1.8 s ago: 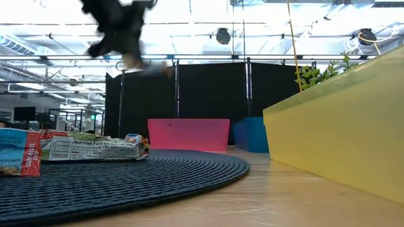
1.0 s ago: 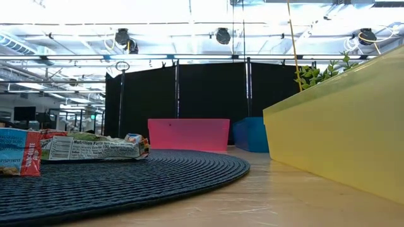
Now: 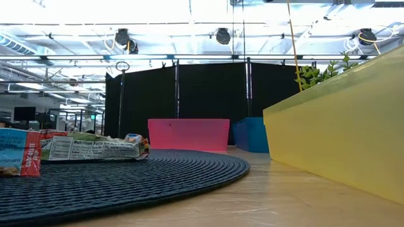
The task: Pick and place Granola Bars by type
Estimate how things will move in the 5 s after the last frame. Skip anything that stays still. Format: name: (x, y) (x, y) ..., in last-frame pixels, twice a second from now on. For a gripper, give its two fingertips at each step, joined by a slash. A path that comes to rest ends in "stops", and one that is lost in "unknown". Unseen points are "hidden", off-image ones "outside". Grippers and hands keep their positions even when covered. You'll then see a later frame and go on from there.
orange and white granola bar: hidden (352, 12) (377, 50) hidden hidden hidden hidden hidden hidden hidden hidden
orange and white granola bar: (115, 143) (115, 143) (115, 143) (115, 143) (115, 143) (115, 143) (115, 143) (119, 123) hidden hidden hidden
robot's left gripper: outside outside (143, 11)/outside (101, 57)/(120, 50) (98, 114)/(119, 108) (98, 142)/(119, 136) (103, 150)/(123, 143) (127, 130)/(129, 129) (160, 51)/(161, 50) outside outside
robot's right gripper: outside (334, 7)/(333, 9) outside outside/(400, 67) outside outside outside outside outside outside outside

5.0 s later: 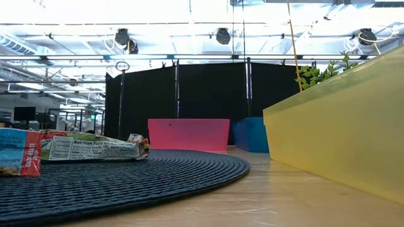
orange and blue granola bar: (135, 142) (135, 142) (135, 142) (135, 142) (135, 142) (135, 142) (136, 137) (155, 57) hidden hidden hidden
robot's left gripper: outside outside outside (140, 40)/(152, 30) (128, 96)/(143, 94) (125, 136)/(142, 134) (135, 139)/(138, 138) (153, 61)/(155, 58) outside outside outside
robot's right gripper: outside outside outside (319, 81)/(318, 82) (382, 130)/(366, 136) (361, 59)/(346, 80) (346, 47)/(333, 69) outside outside outside outside

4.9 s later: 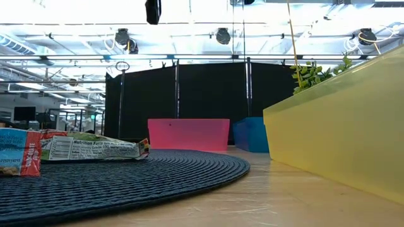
green and white granola bar: (90, 147) (90, 147) (90, 147) (90, 147) (90, 147) (90, 147) (90, 147) (90, 147) (92, 137) (163, 62) (186, 86)
robot's left gripper: outside outside outside (137, 41)/(147, 23) (99, 65)/(103, 43) (63, 88)/(60, 64) (67, 123)/(67, 108) (55, 143)/(52, 127) (64, 153)/(64, 152) (158, 54)/(159, 53) (179, 88)/(179, 87)
robot's right gripper: outside outside outside (341, 49)/(341, 49) (371, 104)/(370, 104) (350, 78)/(338, 90) outside/(288, 13) outside outside outside outside

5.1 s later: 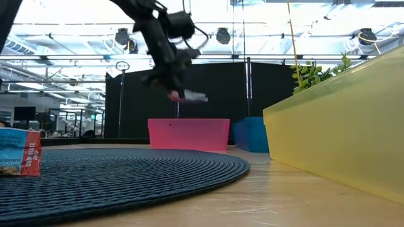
green and white granola bar: (187, 96) (197, 128) (194, 138) stops
blue chocolate chip granola bar: (15, 153) (15, 153) (15, 153) (15, 153) (15, 153) (18, 147) (29, 116) (41, 86) (52, 74) (61, 137) (62, 146)
robot's left gripper: (183, 98)/(183, 98) (195, 128)/(199, 126) (172, 53)/(173, 33) outside (51, 21)/outside outside outside outside (100, 25)/(100, 24) (125, 38)/(125, 38) (93, 86)/(101, 71)

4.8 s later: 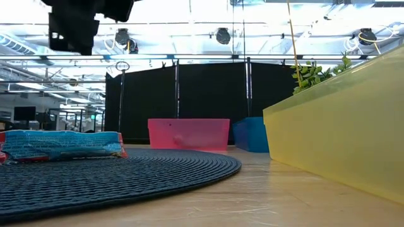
blue chocolate chip granola bar: (62, 146) (62, 146) (64, 146) (72, 144) (81, 139) (87, 143) (92, 146) stops
robot's left gripper: (89, 56)/(90, 50) (82, 117)/(92, 104) (77, 156)/(83, 150) (79, 157)/(79, 157) (91, 111)/(91, 110) (58, 109)/(58, 106) (42, 103)/(29, 87) (80, 102)/(79, 92) (67, 113)/(53, 104) (62, 140)/(45, 138) (57, 157)/(45, 159)

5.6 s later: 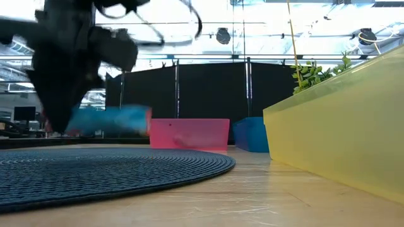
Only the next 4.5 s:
blue chocolate chip granola bar: (98, 120) (164, 51) (173, 81) (181, 112) (188, 136) stops
robot's left gripper: (60, 135)/(58, 135) (140, 67)/(140, 66) (169, 95)/(170, 95) (180, 135)/(181, 135) (166, 121)/(175, 120) (116, 47)/(130, 37) outside outside outside outside

